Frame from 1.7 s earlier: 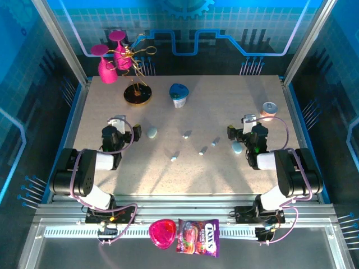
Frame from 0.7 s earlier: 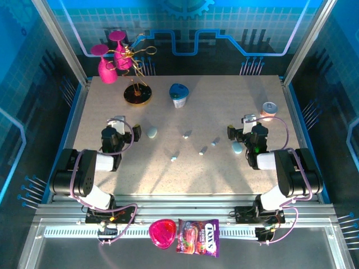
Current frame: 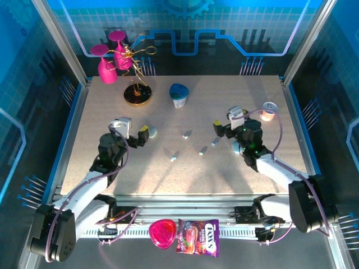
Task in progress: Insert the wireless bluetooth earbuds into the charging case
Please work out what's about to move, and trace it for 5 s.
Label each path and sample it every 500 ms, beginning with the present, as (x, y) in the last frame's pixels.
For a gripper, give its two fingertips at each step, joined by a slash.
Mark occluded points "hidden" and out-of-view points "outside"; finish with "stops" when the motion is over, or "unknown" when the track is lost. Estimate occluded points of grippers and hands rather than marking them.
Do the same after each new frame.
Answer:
mint green charging case: (152, 132) hidden hidden hidden (156, 129) (178, 132) (188, 136) (192, 138) (193, 136) (195, 131) (194, 126)
robot's left gripper: (125, 121)/(145, 126) (140, 123)/(157, 128) (144, 129)/(158, 135) (146, 134)/(154, 138) (149, 133)/(155, 136) (174, 130)/(178, 136) (188, 138)/(189, 145) (188, 137)/(190, 144) (188, 128)/(193, 143) (184, 116)/(191, 138) (187, 118)/(191, 137)
robot's right gripper: (217, 121)/(236, 112) (190, 140)/(204, 125) (187, 142)/(201, 127) (186, 144)/(199, 129) (188, 140)/(204, 131) (194, 133)/(204, 135) (192, 134)/(195, 137) (192, 133)/(195, 137) (195, 133)/(196, 136) (198, 126)/(197, 128) (198, 120)/(196, 123)

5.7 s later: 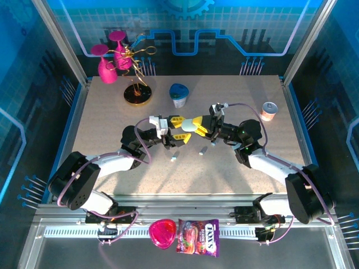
mint green charging case: (190, 126) (189, 126) (189, 126) (189, 127) (189, 127) (189, 128) (188, 130) (188, 133) (188, 134) stops
robot's left gripper: (188, 122)/(191, 134) (189, 123)/(190, 132) (189, 123)/(191, 134) (189, 123)/(191, 133) (189, 124)/(190, 132) (189, 126)/(190, 133) (187, 129)/(189, 135) (187, 133)/(188, 139) (187, 134)/(187, 141) (187, 137)/(187, 144) (185, 134)/(185, 141)
robot's right gripper: (193, 122)/(192, 124) (192, 122)/(191, 125) (192, 122)/(191, 125) (192, 123)/(191, 125) (192, 123)/(191, 125) (194, 121)/(193, 129) (204, 119)/(213, 112) (191, 142)/(201, 119) (191, 139)/(201, 117) (196, 129)/(210, 109) (206, 130)/(221, 111)

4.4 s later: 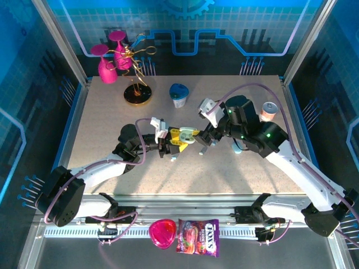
mint green charging case: (187, 135) (185, 134) (184, 132) (182, 133) (181, 134) (180, 135) (179, 135) (180, 135) (180, 136) (181, 135) (183, 134)
robot's left gripper: (187, 136)/(187, 143) (186, 136)/(187, 142) (184, 133)/(184, 140) (182, 134)/(182, 141) (180, 134)/(181, 141) (179, 135)/(180, 142) (179, 135)/(180, 143) (179, 135)/(180, 143) (179, 136)/(180, 143) (181, 135)/(181, 142) (182, 134)/(183, 141)
robot's right gripper: (195, 131)/(208, 111) (198, 134)/(212, 112) (217, 123)/(233, 120) (206, 141)/(218, 143) (192, 148)/(201, 145) (198, 152)/(202, 146) (199, 155)/(202, 149) (201, 155)/(203, 151) (203, 152)/(204, 150) (211, 142)/(213, 140) (208, 134)/(210, 132)

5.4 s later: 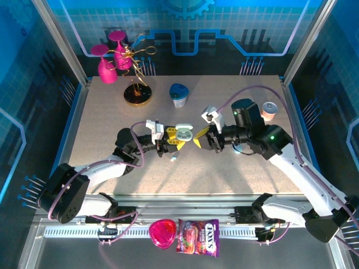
white and mint earbud: (194, 138) (189, 136) (185, 133) (185, 133) (185, 133) (185, 133) hidden hidden hidden hidden hidden
robot's right gripper: (195, 140)/(197, 138) (187, 136)/(188, 134) (188, 135)/(190, 132) (188, 134)/(191, 130) (200, 129)/(205, 122) (188, 134)/(193, 128) (186, 131)/(190, 127) (185, 132)/(189, 129) (187, 132)/(190, 129) stops

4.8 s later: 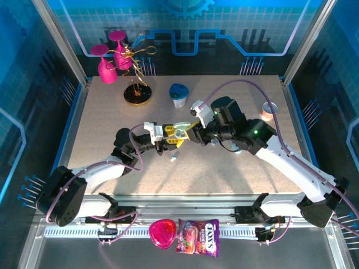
robot's right gripper: (188, 132)/(190, 129) (188, 129)/(193, 125) (188, 132)/(197, 126) (186, 132)/(192, 128) (185, 131)/(189, 129) (186, 130)/(188, 129) (188, 127)/(189, 126) (182, 126)/(185, 125) (178, 128)/(180, 126) (176, 130)/(182, 127) (179, 130)/(187, 126)

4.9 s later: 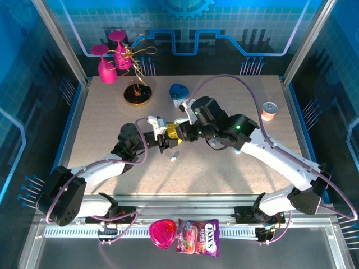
mint green charging case: (182, 127) (179, 126) (175, 126) (173, 127) stops
white and mint earbud: hidden (186, 137) (186, 137) (186, 137) hidden hidden hidden (185, 146) (184, 146) stops
robot's left gripper: (182, 129)/(184, 135) (178, 127)/(180, 133) (172, 127)/(175, 134) stops
robot's right gripper: (178, 130)/(186, 126) (198, 124)/(207, 121) (196, 129)/(204, 129) (175, 132)/(182, 131) (176, 137)/(183, 134) (175, 140)/(182, 137) (176, 146)/(184, 142) (184, 142)/(191, 143) (182, 143)/(187, 144) (179, 142)/(184, 143) (178, 144)/(183, 144)

